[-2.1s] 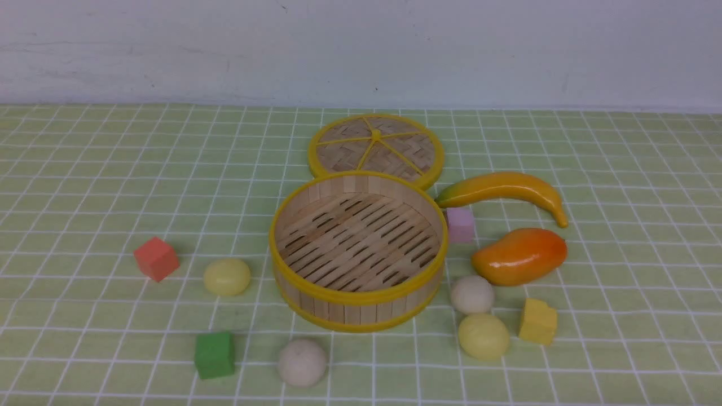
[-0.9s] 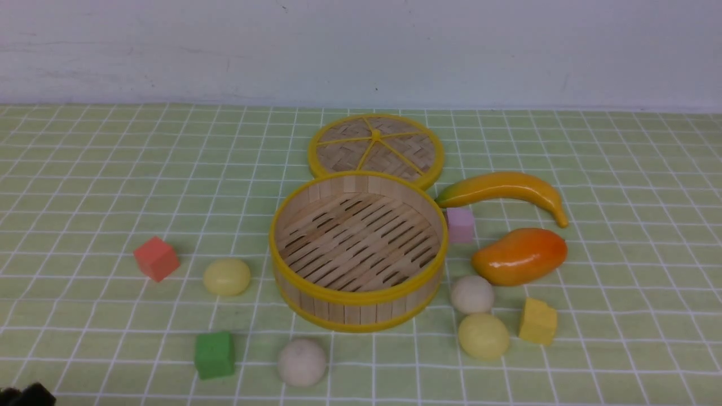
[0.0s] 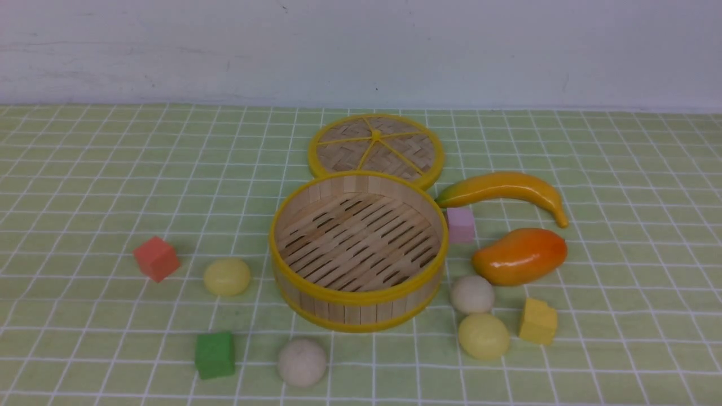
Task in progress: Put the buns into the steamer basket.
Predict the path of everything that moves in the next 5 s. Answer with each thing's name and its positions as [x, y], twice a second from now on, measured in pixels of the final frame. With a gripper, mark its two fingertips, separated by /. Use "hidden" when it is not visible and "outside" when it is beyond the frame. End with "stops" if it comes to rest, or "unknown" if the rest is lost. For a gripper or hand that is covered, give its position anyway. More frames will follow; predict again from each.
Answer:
white bun: [302, 362] [302, 362] [302, 362] [302, 363] [301, 364] [309, 334] [326, 263] [339, 251] [340, 260] [342, 268] [342, 268]
robot's left gripper: outside [126, 148]/[149, 137] [275, 280]/[299, 275] [298, 345]/[324, 347] [308, 348]/[332, 351] [317, 352]/[320, 352] [336, 251]/[336, 251] [357, 251]/[360, 252] [330, 244]/[360, 251] [186, 219]/[210, 214] [225, 257]/[246, 253]

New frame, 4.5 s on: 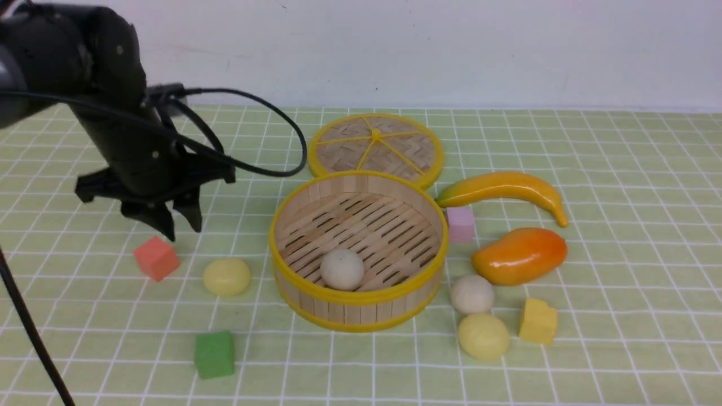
yellow bun: [227, 276] [227, 276] [227, 278] [242, 233] [292, 211] [318, 218] stops
robot's left gripper: [186, 219]/[210, 214] [225, 257]/[246, 253] [233, 264]/[239, 263] [228, 211]/[228, 211] [330, 179]/[330, 179] [315, 208]/[335, 205] [146, 25]/[216, 14] outside outside outside outside

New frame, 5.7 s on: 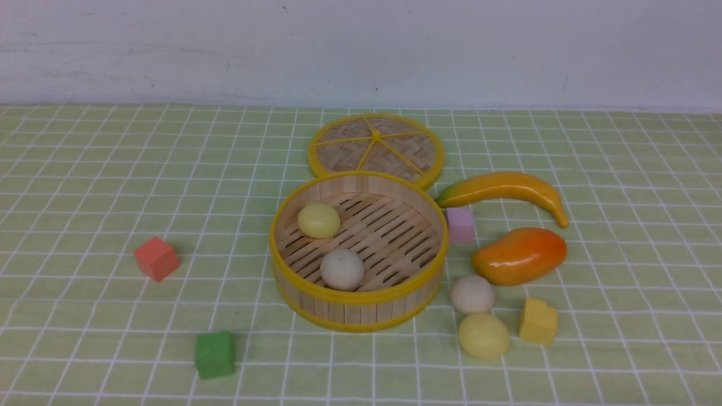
white bun: [473, 295] [473, 295] [473, 295] [473, 295] [473, 295] [473, 295] [475, 292] [457, 275] [424, 247] [392, 220] [379, 209]
robot's right gripper: outside outside outside [572, 269]/[596, 263] [476, 258]/[498, 256] [463, 282]/[489, 277] [466, 291]/[475, 290] [458, 194]/[461, 193] [388, 195]/[391, 195] [380, 194]/[407, 195] [448, 213]/[498, 207]

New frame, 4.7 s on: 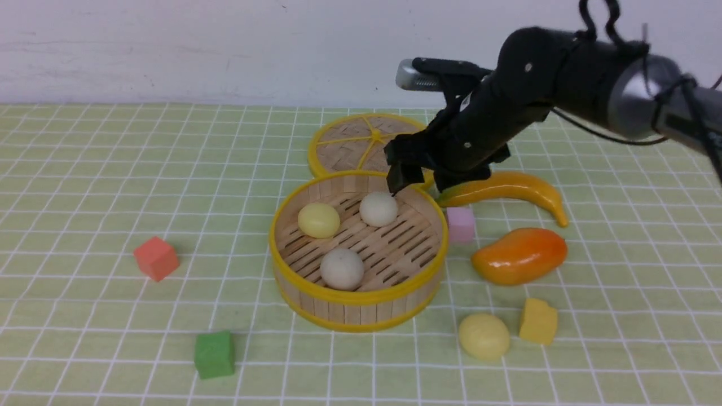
yellow bun: [484, 336] [484, 336] [483, 336] [469, 320] [415, 237] [405, 241] stops
robot's right gripper: [390, 184]/[432, 182] [479, 283]/[521, 276] [475, 329]/[504, 325] [485, 325]/[487, 325] [419, 174]/[420, 175] [401, 228]/[423, 231] [517, 171]/[543, 169] [692, 325]/[692, 325] outside outside outside

